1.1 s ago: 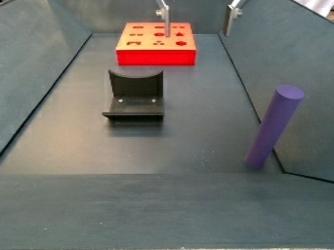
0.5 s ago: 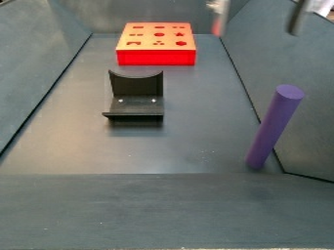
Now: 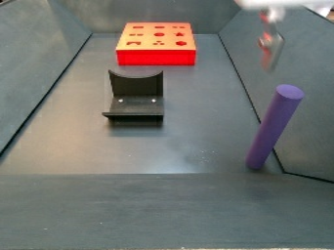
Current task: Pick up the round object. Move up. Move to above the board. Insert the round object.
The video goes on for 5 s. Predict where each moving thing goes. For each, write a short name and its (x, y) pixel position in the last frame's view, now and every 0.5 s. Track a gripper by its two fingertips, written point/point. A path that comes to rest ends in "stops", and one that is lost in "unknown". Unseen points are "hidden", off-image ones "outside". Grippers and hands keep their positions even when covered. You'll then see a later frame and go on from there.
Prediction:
purple cylinder: (275, 127) (275, 127) (275, 127) (285, 127) (286, 126) (289, 120) (296, 105) (306, 74) (298, 49) (282, 31) (265, 14)
gripper: (271, 69)/outside (267, 97)/(328, 95) (262, 110)/(319, 109) (277, 112)/(303, 112) (281, 113)/(306, 112) (279, 107)/(305, 106) (287, 90)/(315, 90) (300, 59)/(331, 60) outside outside outside

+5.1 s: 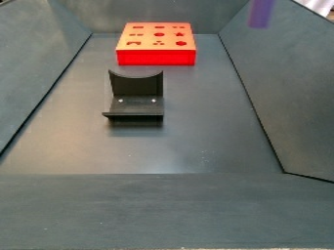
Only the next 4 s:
purple cylinder: (262, 10) (232, 5) (208, 1) hidden (178, 3) (166, 9) (164, 14) (162, 18) (161, 20)
gripper: outside outside outside outside outside outside outside (158, 2)/(170, 3) (154, 12)/(166, 13)

